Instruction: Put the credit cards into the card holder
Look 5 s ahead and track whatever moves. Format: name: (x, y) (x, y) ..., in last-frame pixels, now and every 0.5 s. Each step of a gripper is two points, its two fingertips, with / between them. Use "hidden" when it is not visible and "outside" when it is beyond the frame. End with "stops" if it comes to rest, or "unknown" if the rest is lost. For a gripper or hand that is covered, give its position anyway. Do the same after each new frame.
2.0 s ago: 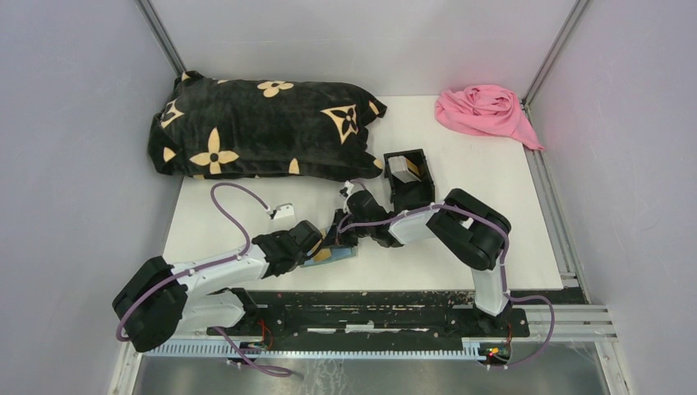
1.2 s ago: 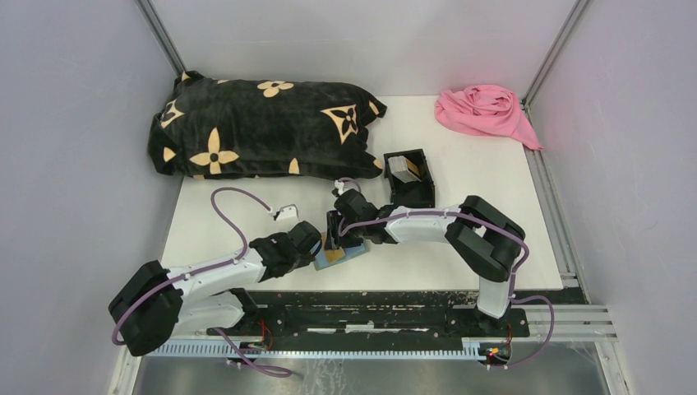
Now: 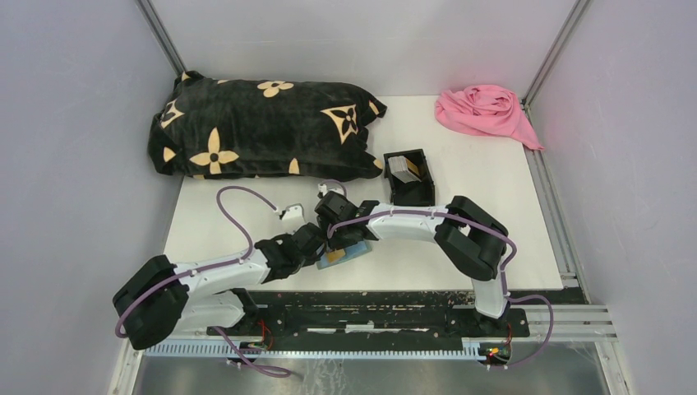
robot's left gripper: (312, 253)/(312, 253) (313, 253)/(313, 253) (320, 255)/(320, 255) (321, 256)/(321, 256) (321, 257)/(321, 257) (321, 257)/(321, 257) (321, 256)/(321, 256) (327, 252)/(327, 252) (329, 251)/(329, 251) (328, 252)/(328, 252) (320, 257)/(321, 257)
robot's right gripper: (327, 249)/(338, 246) (323, 249)/(339, 244) (329, 245)/(345, 240) (336, 243)/(351, 238) (338, 238)/(354, 233) (341, 236)/(356, 231) (339, 237)/(353, 234) (339, 238)/(348, 237) (340, 239)/(346, 238) (339, 240)/(351, 239) (342, 232)/(358, 228)

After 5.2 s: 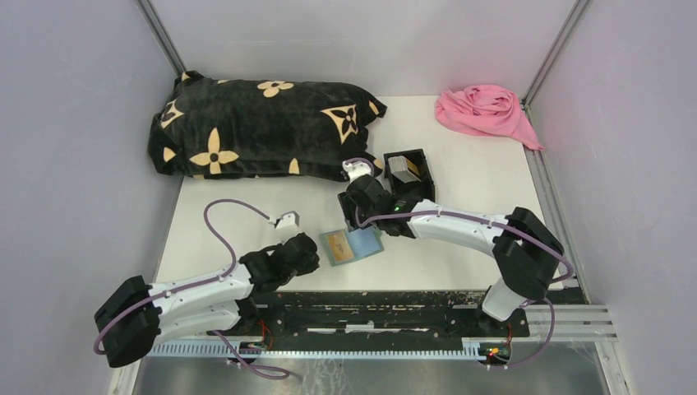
black card box: (409, 180) (409, 182) (409, 182) (409, 182) (409, 182) (407, 183) (405, 183) (401, 184) stops
robot's left gripper: (315, 257)/(317, 257) (313, 236)/(324, 232) (316, 231)/(342, 223) (320, 225)/(347, 219) (324, 222)/(343, 219) stops
robot's right gripper: (347, 218)/(363, 211) (373, 164)/(403, 159) (387, 157)/(414, 155) (394, 153)/(418, 155) (391, 161)/(412, 164) (393, 163)/(407, 166) (395, 162)/(402, 164) (396, 166)/(401, 167) stops

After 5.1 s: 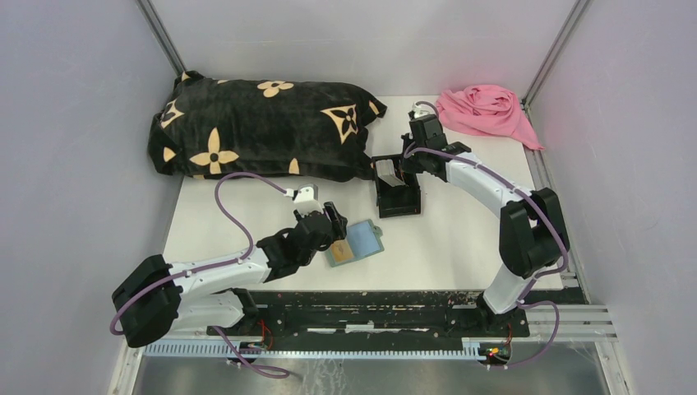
gold credit card: (402, 172) (404, 177) (406, 182) (407, 192) (396, 224) (387, 246) (380, 249) (377, 253) (375, 253) (370, 251) (363, 249)
robot's left gripper: (328, 222)/(345, 219) (332, 221)/(350, 218) (340, 214)/(358, 213) (352, 212)/(374, 219) (364, 221)/(382, 238) (372, 232)/(385, 254) (378, 241)/(387, 262) (374, 240)/(381, 260) (371, 246)/(376, 260) (371, 250)/(372, 254) (369, 249)/(369, 249)
robot's right gripper: (401, 165)/(401, 165) (407, 164)/(407, 164) (412, 163)/(412, 163) (413, 187)/(413, 187) (401, 225)/(401, 225) (394, 239)/(394, 239) (387, 243)/(387, 243) (384, 243)/(384, 243) (382, 243)/(382, 243) (381, 239)/(381, 239) (380, 236)/(380, 236)

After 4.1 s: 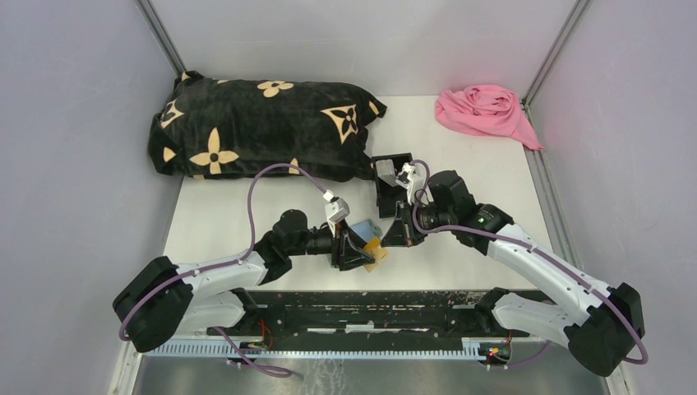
gold credit card: (375, 253) (368, 251) (361, 248) (354, 247) (347, 246) stops
robot's left gripper: (371, 248)/(375, 260) (370, 251)/(370, 252) (364, 248)/(364, 248) (337, 236)/(337, 236) (335, 242)/(335, 242) (337, 245)/(337, 245) (339, 243)/(339, 243) stops
robot's right gripper: (381, 242)/(381, 242) (381, 239)/(381, 239) (379, 234)/(381, 234) (383, 219)/(396, 216) (390, 216)/(393, 215) (391, 220)/(392, 220) (391, 223)/(391, 223) stops

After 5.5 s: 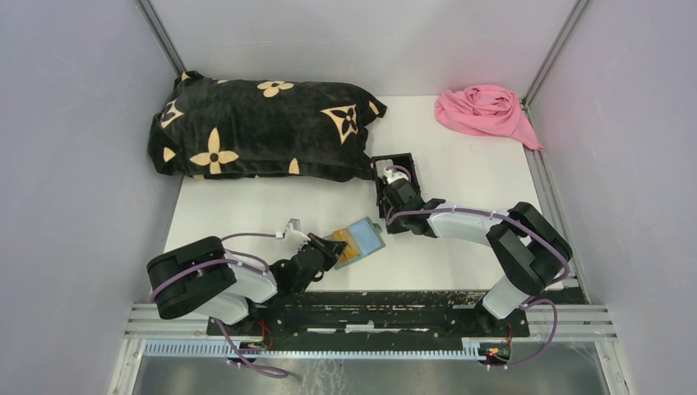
gold credit card: (347, 244) (349, 246) (350, 247) (351, 248) (351, 247) (351, 247) (352, 246) (361, 244) stops
robot's left gripper: (345, 242)/(345, 242) (347, 244)/(347, 244) (346, 246)/(346, 246) (348, 246)/(348, 246) (348, 243)/(348, 243) (348, 244)/(348, 244) (350, 243)/(350, 243) (357, 244)/(358, 242) (359, 244)/(365, 238) (364, 240)/(370, 233) (354, 241)/(369, 231)
robot's right gripper: (388, 225)/(388, 225) (385, 225)/(385, 225) (383, 225)/(383, 225) (381, 225)/(381, 225) (379, 226)/(379, 226) (378, 225)/(378, 225) (377, 225)/(377, 225) (377, 226)/(377, 226) (376, 227)/(376, 227) (378, 229)/(379, 228) (376, 233)/(376, 233)

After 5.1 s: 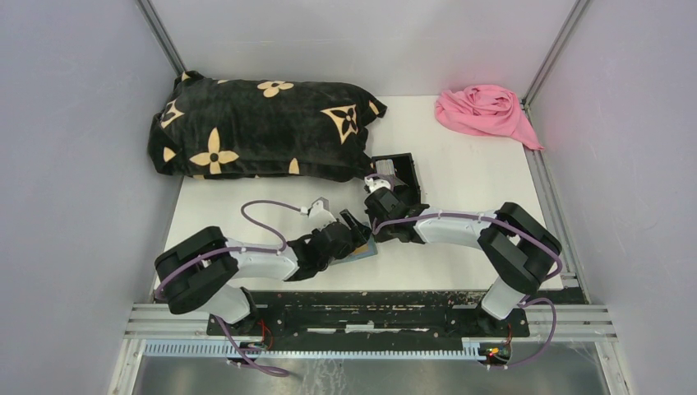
light blue card holder: (347, 245) (341, 243) (330, 246) (328, 246) stops
gold credit card: (358, 244) (353, 242) (343, 244) hidden hidden (339, 244) (339, 244) (339, 244) (338, 244) (336, 244) (333, 241)
robot's left gripper: (349, 240)/(368, 229) (341, 238)/(365, 228) (329, 241)/(355, 233) (329, 241)/(355, 236) (327, 240)/(354, 236) (296, 242)/(322, 232) (285, 251)/(304, 241) (281, 252)/(294, 244) (285, 249)/(295, 243) (290, 247)/(300, 240) (292, 245)/(302, 239)
robot's right gripper: (374, 234)/(375, 234) (373, 236)/(374, 236) (373, 236)/(374, 236) (373, 236)/(374, 236) (373, 235)/(375, 234) (369, 234)/(373, 233) (367, 237)/(371, 236) (367, 242)/(369, 242) (362, 245)/(364, 244) (357, 242)/(359, 241) (352, 239)/(354, 238)

